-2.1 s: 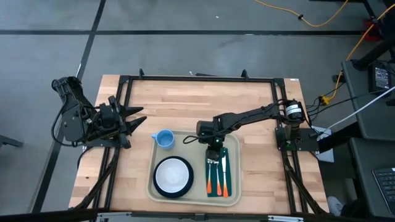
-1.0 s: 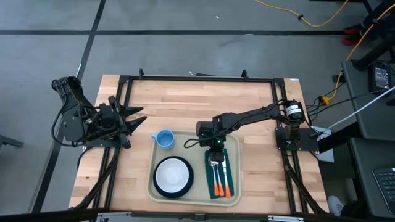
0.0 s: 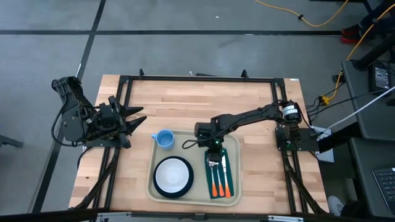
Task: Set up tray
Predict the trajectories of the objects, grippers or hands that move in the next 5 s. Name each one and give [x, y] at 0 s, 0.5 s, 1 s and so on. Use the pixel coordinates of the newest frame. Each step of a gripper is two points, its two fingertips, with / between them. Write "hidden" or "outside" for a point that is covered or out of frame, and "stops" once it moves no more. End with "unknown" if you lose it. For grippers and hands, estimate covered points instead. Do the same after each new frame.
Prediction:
robot's left gripper: [144, 109]/[147, 117] [144, 109]/[147, 117] [144, 109]/[147, 117] [144, 109]/[147, 117] [144, 109]/[147, 117] [144, 109]/[147, 117] [142, 106]/[146, 114] [140, 107]/[140, 107] [137, 116]/[137, 116] [132, 114]/[132, 114] [130, 99]/[130, 99]
robot's right gripper: [211, 158]/[211, 158] [211, 158]/[211, 156] [211, 158]/[211, 156] [210, 158]/[210, 155] [210, 157]/[210, 155] [210, 153]/[210, 151] [190, 128]/[190, 127] [196, 104]/[196, 104] [220, 109]/[220, 109] [226, 115]/[226, 115] [226, 116]/[226, 116]

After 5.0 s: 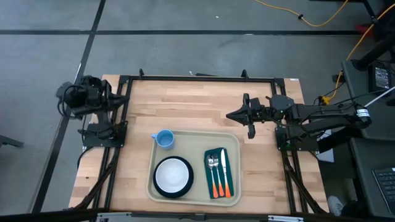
robot's left gripper: [130, 99]/[130, 99] [126, 93]/[126, 93] [132, 102]/[132, 102] [96, 131]/[96, 131] [124, 122]/[124, 123] [136, 109]/[136, 110] [147, 113]/[147, 113] [148, 111]/[148, 111] [149, 115]/[149, 115] [142, 114]/[142, 114] [141, 114]/[141, 114]
robot's right gripper: [226, 116]/[226, 116] [226, 117]/[226, 117] [226, 118]/[226, 118] [226, 119]/[226, 119] [227, 119]/[227, 119] [227, 122]/[227, 122] [227, 122]/[227, 122] [226, 123]/[226, 123] [223, 123]/[223, 123] [224, 120]/[224, 120] [234, 108]/[234, 108]

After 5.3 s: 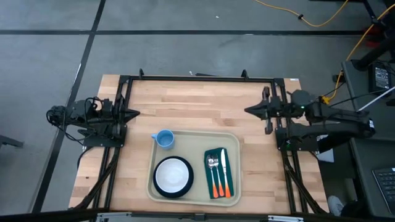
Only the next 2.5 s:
robot's left gripper: [141, 114]/[141, 114] [141, 113]/[141, 113] [142, 115]/[142, 115] [150, 122]/[150, 122] [155, 124]/[155, 124] [156, 124]/[156, 124]
robot's right gripper: [243, 109]/[243, 109] [254, 114]/[254, 114] [248, 122]/[248, 122] [247, 123]/[247, 123] [245, 126]/[245, 126] [245, 128]/[245, 128]

